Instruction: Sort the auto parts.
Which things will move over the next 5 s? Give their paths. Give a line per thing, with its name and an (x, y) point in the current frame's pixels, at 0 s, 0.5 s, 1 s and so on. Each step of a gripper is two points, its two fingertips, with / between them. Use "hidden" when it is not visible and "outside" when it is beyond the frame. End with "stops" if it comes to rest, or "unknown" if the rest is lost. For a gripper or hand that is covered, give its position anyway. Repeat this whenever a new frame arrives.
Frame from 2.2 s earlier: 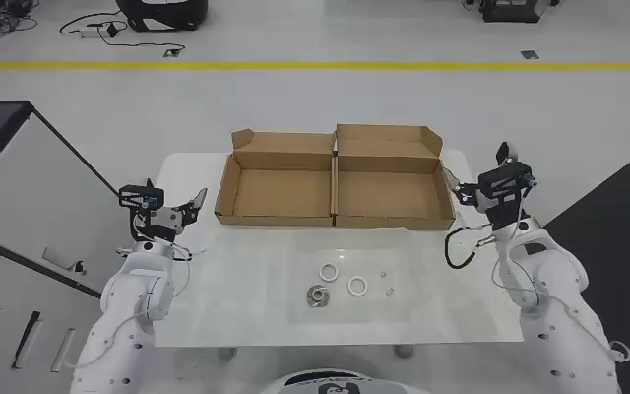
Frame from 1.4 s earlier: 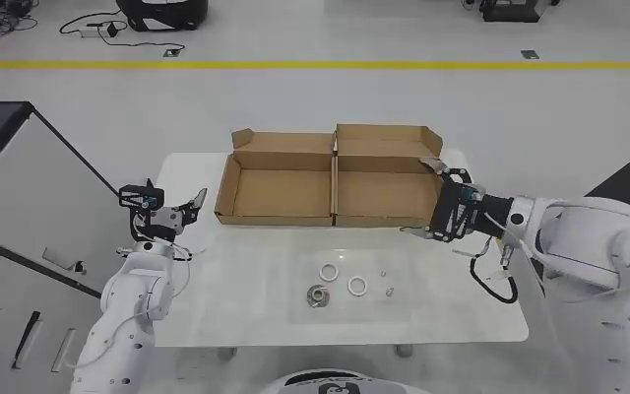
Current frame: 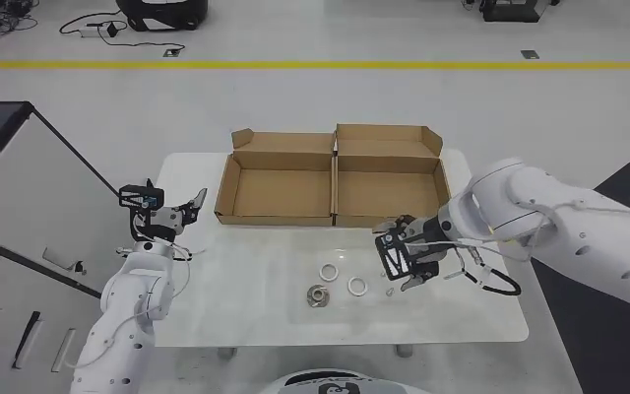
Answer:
robot's right gripper: (405, 294)/(378, 226) (395, 306)/(364, 240) (388, 316)/(363, 253) (400, 309)/(380, 248) (402, 305)/(384, 246) (399, 298)/(383, 240) (395, 303)/(379, 246) (396, 302)/(380, 246) (397, 301)/(383, 245) (397, 311)/(386, 254) (390, 303)/(386, 276)

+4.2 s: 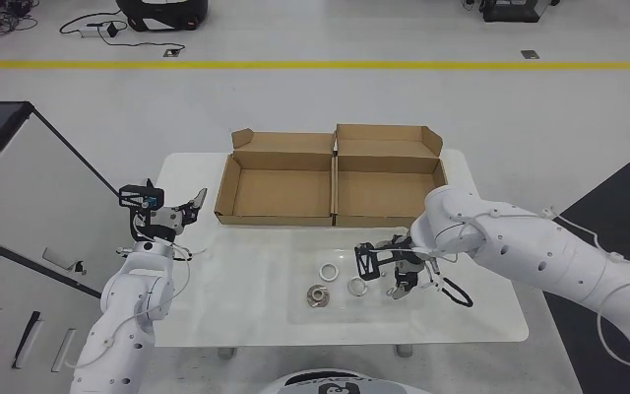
robot's right gripper: (397, 302)/(384, 245) (394, 310)/(387, 261) (390, 303)/(387, 278) (390, 299)/(388, 275) (387, 300)/(384, 277) (386, 300)/(384, 281) (388, 301)/(387, 283) (390, 302)/(389, 286) (391, 298)/(390, 289) (391, 293)/(391, 293) (392, 279)/(392, 279)

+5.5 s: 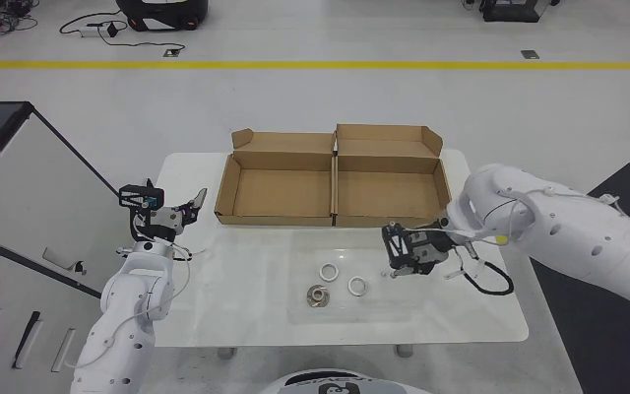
small silver hex bolt: (393, 275) (396, 271) (399, 267) (400, 267) (410, 273) (412, 276) (385, 266) (352, 253) (368, 254) (416, 264) (465, 274)
robot's right gripper: (394, 270)/(394, 269) (381, 266)/(381, 265) (401, 262)/(401, 261) (398, 260)/(398, 260) (414, 270)/(414, 270) (414, 272)/(414, 271) (391, 258)/(390, 258) (357, 248)/(357, 247) (343, 242)/(343, 241) (414, 240)/(414, 239) (491, 262)/(492, 261)

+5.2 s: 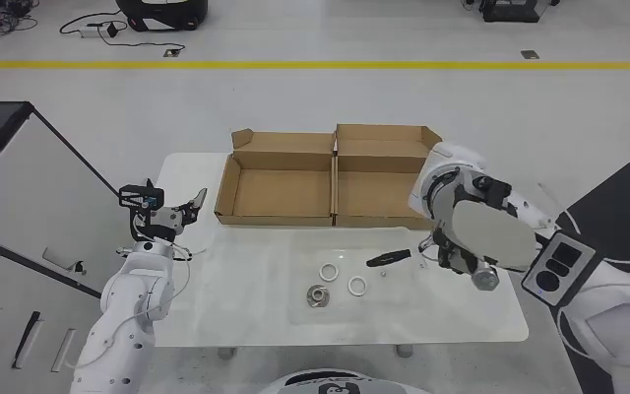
small silver hex bolt: (484, 278) (425, 251) (401, 246) (371, 243) (322, 234) (335, 236) (363, 239) (373, 242) (407, 259) (430, 236) (434, 179)
robot's right gripper: (490, 262)/(491, 260) (488, 235)/(489, 233) (377, 235)/(378, 234) (424, 236)/(425, 234) (314, 223)/(314, 221) (348, 226)/(349, 224) (376, 226)/(377, 225) (376, 226)/(377, 225) (432, 253)/(432, 251) (431, 254)/(432, 252) (426, 178)/(426, 177)

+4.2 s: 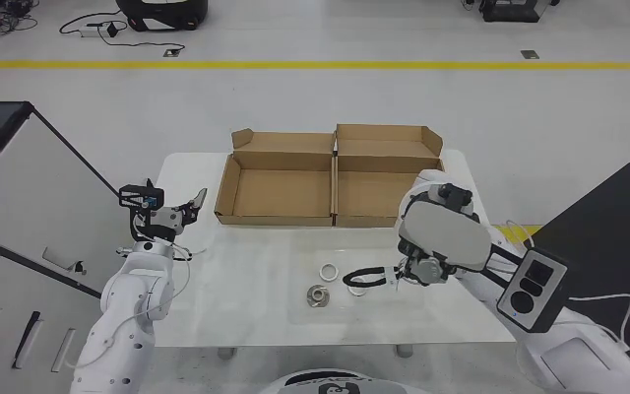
small silver hex bolt: (427, 270) (431, 213) (435, 157) (437, 129) (407, 134) (409, 143) (411, 152) (413, 160) hidden hidden hidden
robot's right gripper: (436, 256)/(437, 254) (419, 225)/(419, 224) (444, 153)/(445, 152) (443, 125)/(443, 125) (409, 128)/(409, 128) (417, 152)/(417, 152) (416, 151)/(416, 151) (414, 157)/(414, 156) (409, 168)/(409, 168) (412, 182)/(412, 182) (414, 191)/(414, 190)

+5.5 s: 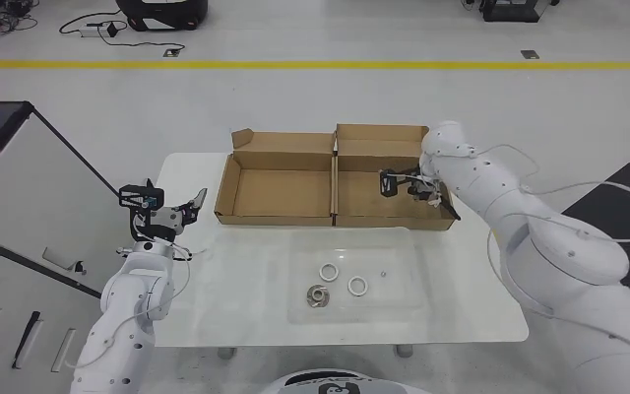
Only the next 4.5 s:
robot's right gripper: (416, 195)/(416, 195) (416, 200)/(415, 197) (418, 208)/(414, 170) (408, 197)/(402, 152) (398, 184)/(381, 136) (403, 187)/(376, 140) (395, 188)/(365, 142) (377, 190)/(336, 151) (369, 194)/(328, 155) (363, 194)/(325, 153)

